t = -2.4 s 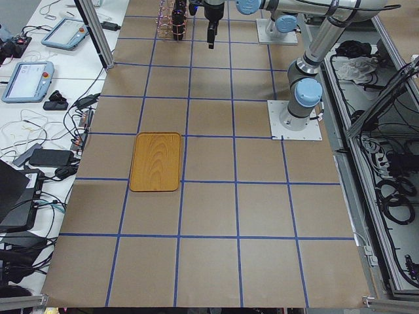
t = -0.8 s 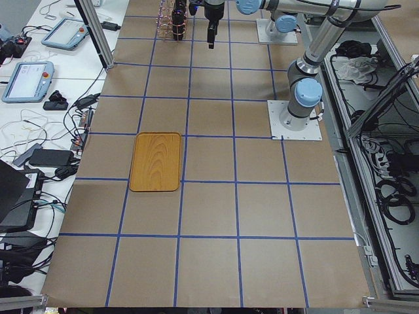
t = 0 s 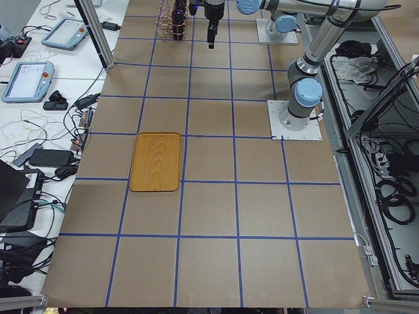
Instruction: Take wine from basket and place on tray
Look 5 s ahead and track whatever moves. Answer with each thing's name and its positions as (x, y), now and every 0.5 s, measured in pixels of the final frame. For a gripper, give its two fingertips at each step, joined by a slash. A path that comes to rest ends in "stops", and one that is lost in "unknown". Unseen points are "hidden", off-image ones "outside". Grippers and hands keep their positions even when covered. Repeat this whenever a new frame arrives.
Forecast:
robot's right gripper: outside outside outside outside outside outside stops

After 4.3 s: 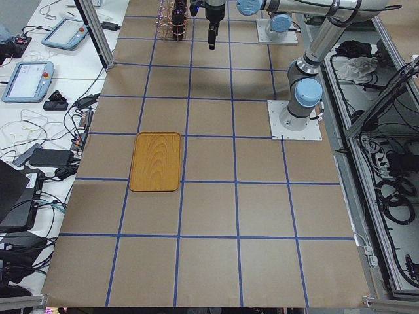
robot's right gripper: outside (180, 0)/outside (181, 0)/outside outside outside outside outside outside outside stops

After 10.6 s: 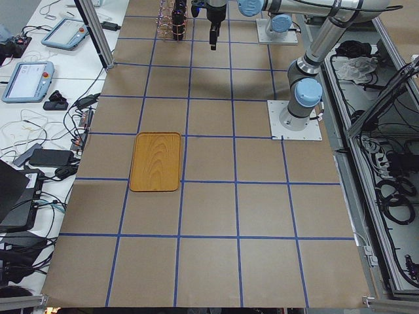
dark wine bottle: (179, 14) (179, 14) (179, 14) (179, 14) (179, 14) (179, 8) (184, 3) (190, 7) (195, 16) (198, 26) (200, 38)
robot's right gripper: (180, 0)/outside outside outside outside outside outside outside outside outside (202, 16)/(203, 13) (207, 37)/(208, 34)

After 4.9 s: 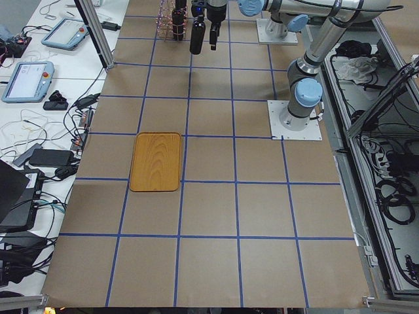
dark wine bottle: (198, 35) (206, 48) (213, 60) (213, 60) (213, 60) (213, 60) (213, 60) (213, 60) (213, 60) (210, 61) (204, 63)
robot's left gripper: (213, 50)/(217, 37) (213, 51)/(217, 38) (213, 52)/(216, 40) (213, 52)/(216, 40) (213, 52)/(215, 39) (210, 42)/(211, 29) (214, 41)/(215, 29) (215, 46)/(216, 34) (215, 48)/(216, 36) (215, 47)/(216, 40) (215, 45)/(215, 41)
robot's right gripper: (205, 35)/(206, 31) (213, 43)/(214, 40) (218, 47)/(219, 43) (212, 39)/(214, 31) (193, 6)/outside outside outside outside outside stops

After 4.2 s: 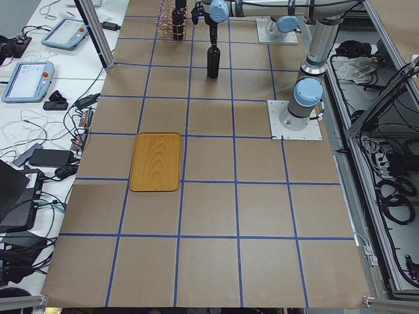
dark wine bottle: (213, 60) (207, 62) (201, 64) (193, 73) (177, 109) (164, 128) (161, 137) stops
robot's left gripper: (215, 48)/(216, 38) (216, 47)/(216, 41) (212, 44)/(213, 39) (194, 59)/(196, 54) (179, 93)/(181, 88) (162, 120)/(165, 114) (161, 127)/(164, 122) (160, 129)/(165, 119) (163, 110)/(171, 95) (177, 59)/(182, 45) (198, 42)/(201, 29)

